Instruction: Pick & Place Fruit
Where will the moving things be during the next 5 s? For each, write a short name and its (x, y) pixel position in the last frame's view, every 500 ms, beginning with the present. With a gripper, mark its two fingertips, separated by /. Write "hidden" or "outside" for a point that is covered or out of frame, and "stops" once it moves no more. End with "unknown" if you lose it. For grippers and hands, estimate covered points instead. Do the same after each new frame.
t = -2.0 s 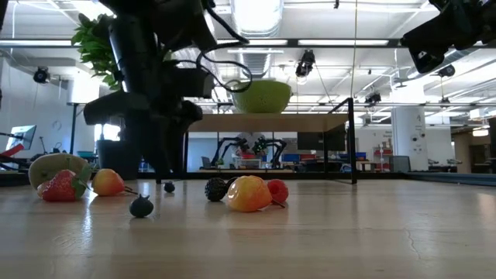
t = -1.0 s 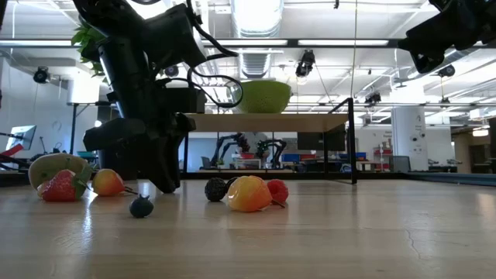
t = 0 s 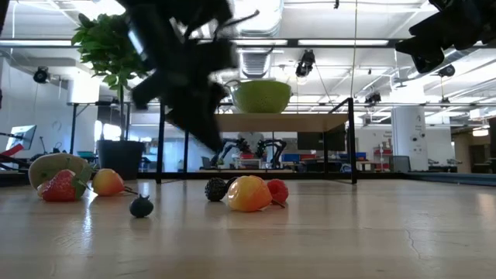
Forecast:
robot's left gripper: (221, 147)/(219, 148) (286, 37)/(287, 38) (262, 55)/(264, 55) (249, 82)/(251, 82) (248, 86)/(251, 87) (247, 85)/(253, 86) (247, 66)/(252, 66) (253, 51)/(253, 46) (239, 56)/(232, 50) (236, 107)/(227, 105) (225, 132)/(212, 131)

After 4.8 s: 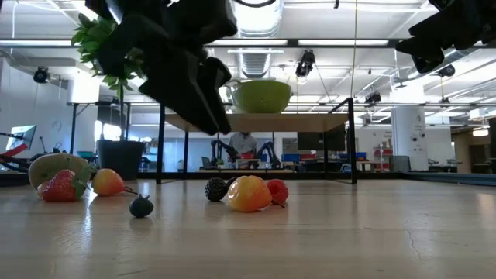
robot's left gripper: (227, 128)/(215, 127) (223, 142)/(207, 141) (223, 168)/(202, 174) (227, 190)/(210, 199) (223, 193)/(210, 199) (220, 194)/(213, 198) (215, 197)/(209, 200) (246, 120)/(243, 121) (273, 37)/(279, 36) (250, 66)/(256, 64) (244, 84)/(249, 82)

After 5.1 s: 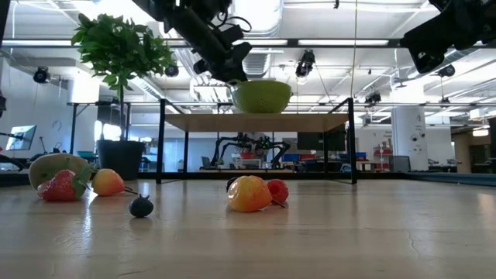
dark purple cherry: (237, 188) (237, 188) (237, 188) (237, 188) (237, 188) (237, 188) (237, 188) (237, 188) (236, 188) (230, 189) (226, 191)
robot's left gripper: (242, 87)/(248, 86) (241, 87)/(248, 86) (247, 68)/(255, 65) (262, 52)/(263, 43) (255, 58)/(244, 48) (240, 104)/(221, 100) (234, 146)/(209, 152) (247, 188)/(220, 202) (246, 192)/(218, 202) (238, 196)/(217, 201) (234, 197)/(221, 200)
robot's right gripper: (404, 39)/(400, 43) (403, 40)/(401, 42) (404, 39)/(400, 44) (406, 37)/(398, 46) (408, 35)/(397, 47) (409, 33)/(395, 49) (410, 32)/(395, 49) (411, 31)/(394, 50) (413, 29)/(393, 51) (414, 28)/(392, 52) (416, 26)/(390, 54)

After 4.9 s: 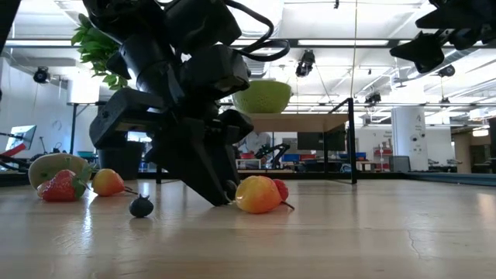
dark purple cherry: (226, 191) (226, 191) (240, 120) hidden hidden hidden hidden hidden hidden hidden hidden
robot's left gripper: (234, 197)/(221, 200) (232, 198)/(219, 201) (250, 127)/(244, 130) (270, 15)/(275, 12) (252, 65)/(258, 63) (245, 83)/(251, 83) (242, 88)/(248, 88) (245, 76)/(254, 75) (254, 67)/(260, 63) (208, 91)/(204, 87) (132, 124)/(106, 118)

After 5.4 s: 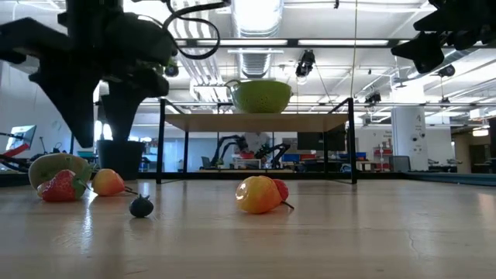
yellow-red cherry: (108, 183) (108, 183) (108, 183) (105, 183) (102, 183) (101, 183) (236, 78) (293, 22) (274, 40) hidden hidden
robot's left gripper: (120, 145)/(90, 144) (119, 163)/(89, 167) (118, 178)/(88, 184) (115, 191)/(83, 197) (109, 193)/(89, 196) (110, 193)/(90, 196) (260, 90)/(256, 89) (299, 25)/(303, 22) (279, 44)/(285, 42) (258, 71)/(264, 70) (249, 83)/(255, 83)

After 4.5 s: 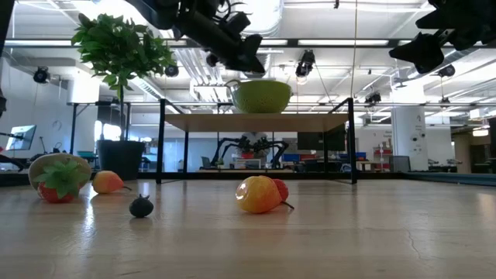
robot's left gripper: (258, 71)/(264, 70) (249, 83)/(255, 83) (247, 86)/(254, 86) (251, 73)/(260, 73) (231, 76)/(233, 75) (193, 104)/(186, 103) (140, 136)/(128, 135) (116, 157)/(107, 156) (109, 180)/(101, 182) (113, 192)/(107, 194) (109, 193)/(105, 194)
robot's right gripper: (416, 26)/(390, 55) (414, 28)/(391, 54) (412, 30)/(392, 52) (411, 32)/(394, 51) (410, 34)/(395, 50) (409, 34)/(395, 49) (408, 36)/(396, 48) stops

